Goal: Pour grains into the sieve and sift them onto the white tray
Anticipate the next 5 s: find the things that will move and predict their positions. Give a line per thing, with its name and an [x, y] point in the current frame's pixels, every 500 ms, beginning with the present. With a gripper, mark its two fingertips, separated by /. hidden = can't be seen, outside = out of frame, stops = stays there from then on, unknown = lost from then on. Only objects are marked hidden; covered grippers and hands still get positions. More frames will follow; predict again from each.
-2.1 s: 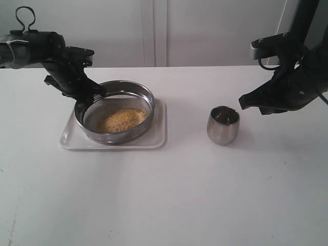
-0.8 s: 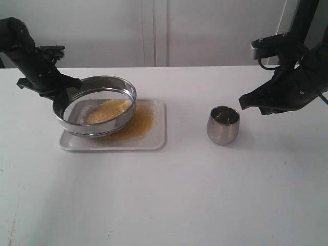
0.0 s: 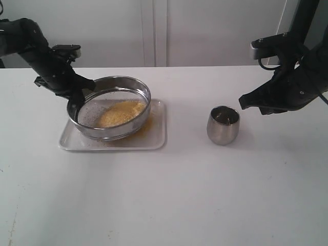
round metal sieve: [109, 108] [111, 109] [105, 104] [111, 104] [114, 107] [109, 106] [105, 106] [108, 107] [101, 100] [113, 104] [109, 103]
yellow grains: [122, 116] [122, 116] [118, 116] [122, 115] [124, 116] [121, 117] [119, 117] [120, 118] [117, 117] [118, 118] [117, 121]
robot's left gripper: [80, 98]/[84, 98] [79, 101]/[83, 100] [81, 100]/[85, 99] [85, 99]/[89, 99] [84, 99]/[88, 98] [79, 96]/[83, 96] [74, 97]/[78, 97] [77, 95]/[81, 95] [75, 95]/[79, 94] [85, 93]/[89, 93] [75, 93]/[79, 93]

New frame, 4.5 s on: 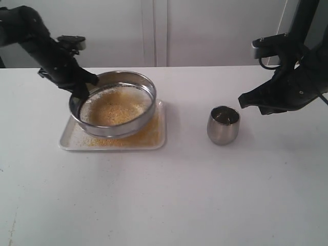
round metal sieve: [113, 104] [109, 103] [106, 103] [110, 106] [115, 108] [107, 101] [107, 100] [106, 97] [97, 90] [94, 91] [129, 110]
yellow grains: [118, 118] [117, 121] [116, 123] stops
robot's left gripper: [85, 93]/[89, 93] [75, 93]/[79, 93] [86, 95]/[90, 95] [83, 100]/[87, 100] [73, 94]/[77, 94] [81, 87]/[84, 86] [59, 86]/[64, 86] [77, 88]/[81, 89] [85, 96]/[89, 96] [85, 88]/[88, 88] [97, 98]/[101, 98]

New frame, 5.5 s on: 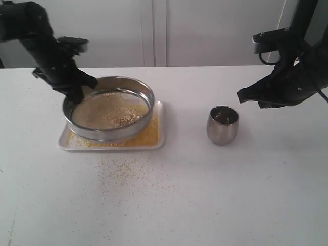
round metal sieve: [109, 110] [99, 102] [97, 105] [99, 107] [102, 107] [100, 109] [103, 109] [104, 109] [100, 106] [109, 106] [105, 107]
robot's left gripper: [78, 97]/[82, 97] [70, 92]/[75, 93] [80, 89]/[84, 89] [73, 91]/[77, 91] [78, 95]/[81, 96] [74, 91]/[78, 91] [83, 97]/[87, 97] [73, 91]/[77, 91] [79, 99]/[82, 100] [76, 90]/[80, 89] [74, 93]/[78, 93]

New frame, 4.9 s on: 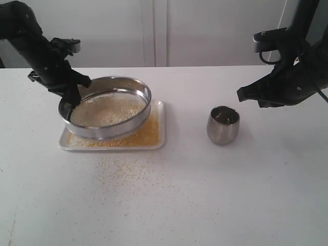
round metal sieve: [105, 108] [105, 103] [98, 110] [96, 113] [108, 110] [87, 101] [89, 99] [100, 100] [104, 106] [90, 120] [109, 147]
robot's left gripper: [75, 101]/[78, 101] [77, 93]/[81, 93] [85, 103]/[88, 104] [82, 97]/[86, 97] [71, 93]/[75, 93] [85, 101]/[89, 101] [72, 96]/[76, 96] [57, 84]/[61, 83] [63, 95]/[67, 96] [61, 102]/[65, 102] [83, 131]/[87, 132]

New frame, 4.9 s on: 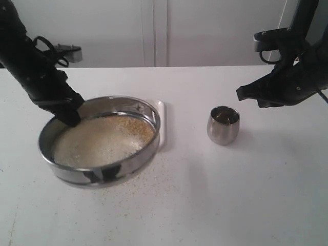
round metal sieve: [99, 141] [145, 170] [174, 187] [179, 186] [181, 186] stops
robot's left gripper: [73, 117]/[77, 117] [117, 148]/[121, 150] [142, 156]/[146, 157] [143, 158]/[148, 159] [137, 155]/[156, 161] [127, 145]/[156, 156] [82, 145]/[84, 146] [71, 122]/[73, 123] [49, 125]/[51, 126] [34, 74]/[36, 75] outside

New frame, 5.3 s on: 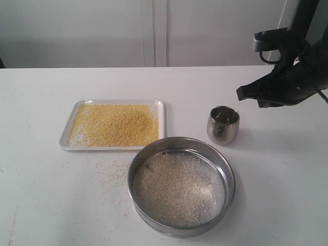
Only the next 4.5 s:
robot's right gripper: [261, 103]/[261, 103] [261, 103]/[261, 103] [261, 103]/[261, 103] [261, 103]/[261, 103] [261, 103]/[261, 103] [261, 103]/[261, 103] [261, 103]/[261, 103] [262, 102]/[262, 102] [308, 15]/[308, 15] outside

